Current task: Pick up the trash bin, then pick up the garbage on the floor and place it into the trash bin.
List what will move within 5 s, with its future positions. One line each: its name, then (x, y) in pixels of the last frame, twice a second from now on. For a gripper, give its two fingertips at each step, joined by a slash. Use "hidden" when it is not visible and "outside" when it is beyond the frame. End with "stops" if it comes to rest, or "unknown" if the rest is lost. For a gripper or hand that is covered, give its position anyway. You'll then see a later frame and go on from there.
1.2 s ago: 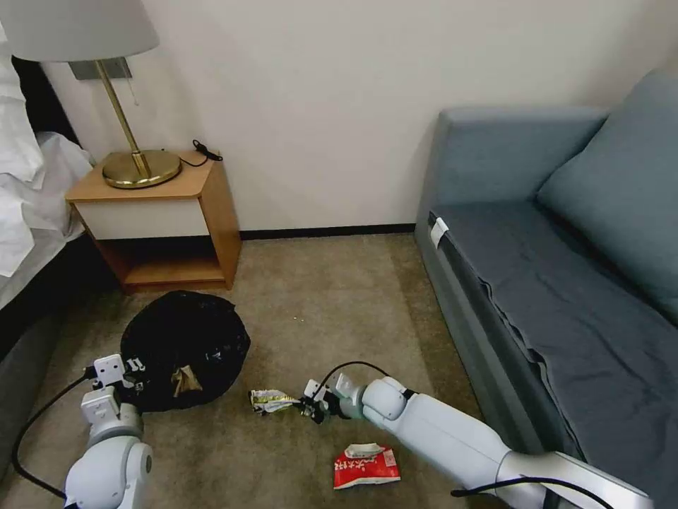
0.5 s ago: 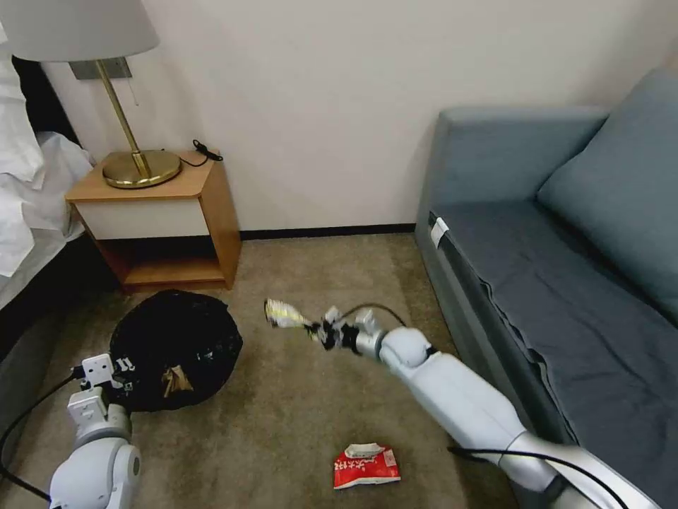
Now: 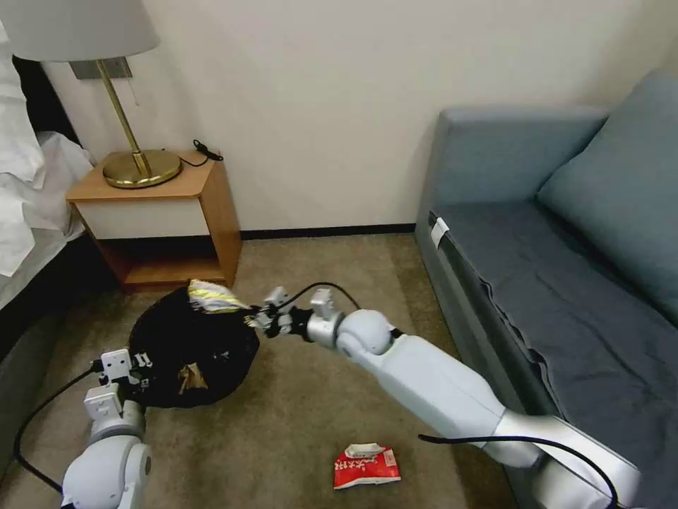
yellow and silver wrapper: (216, 298) (203, 310) (209, 332) (208, 348) (204, 362) (202, 370) stops
robot's left gripper: (136, 344)/(137, 343) (149, 339)/(150, 339) (149, 345)/(150, 345) (145, 348)/(146, 347) (135, 347)/(136, 347) (152, 350)/(153, 350) (152, 355)/(153, 355) (149, 357)/(150, 357) (148, 357)/(149, 356) stops
robot's right gripper: (244, 311)/(244, 312) (219, 330)/(218, 331) (235, 330)/(219, 352) (252, 326)/(226, 360) (334, 364)/(321, 400) (346, 395)/(340, 436) (352, 418)/(350, 461) (353, 433)/(353, 473) (361, 435)/(363, 471) (373, 437)/(375, 468) (372, 445)/(373, 456)

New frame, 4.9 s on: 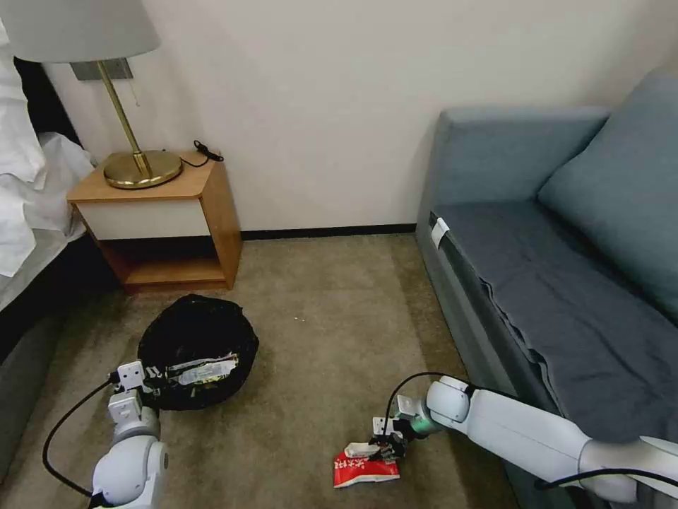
trash bin with black liner: (198, 352) (197, 351) (197, 351) (200, 342) (199, 342) (198, 344) (178, 350) (160, 359) (156, 361) (152, 355) (151, 353)
yellow and silver wrapper: (202, 371) (202, 370) (202, 369) (202, 363) (199, 362) (195, 364) (192, 355) (186, 354) (184, 353) (175, 347) (170, 345)
red and white crushed package: (366, 466) (361, 452) (335, 404) (257, 327) (230, 326) (217, 345) (197, 343) (173, 348) (169, 350) (158, 352) (154, 353)
robot's left gripper: (145, 361)/(146, 360) (145, 362)/(146, 361) (144, 361)/(145, 361) (144, 344)/(145, 344) (149, 335)/(150, 335) (144, 343)/(145, 343) (121, 355)/(121, 355) (108, 380)/(109, 379) (121, 393)/(125, 389) (58, 397)/(91, 371) (72, 318)/(133, 313)
robot's right gripper: (373, 444)/(373, 458) (371, 444)/(371, 444) (355, 413)/(355, 413) (273, 322)/(273, 322) (221, 315)/(221, 315) (219, 317)/(214, 333) (246, 253)/(228, 285) (310, 240)/(286, 267) (311, 257)/(288, 285) (312, 260)/(288, 287) (349, 259)/(319, 262)

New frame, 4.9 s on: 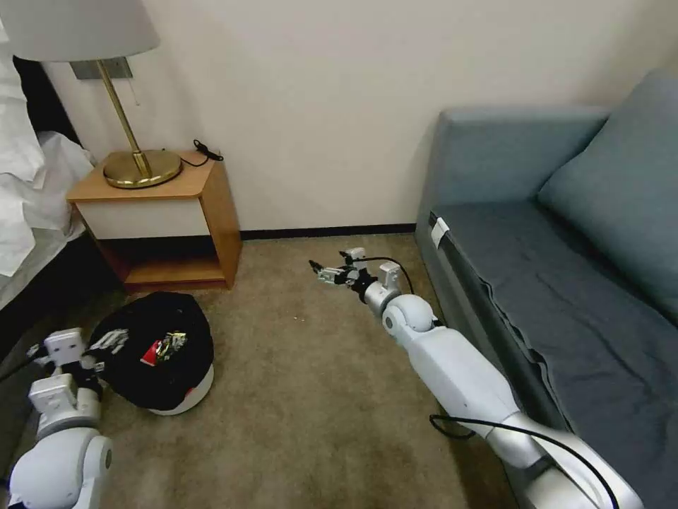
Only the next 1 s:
robot's left gripper: (55, 331)/(117, 318) (112, 304)/(168, 299) (119, 303)/(174, 299)
robot's right gripper: (342, 254)/(312, 262) (364, 290)/(334, 283) (358, 292)/(328, 286)

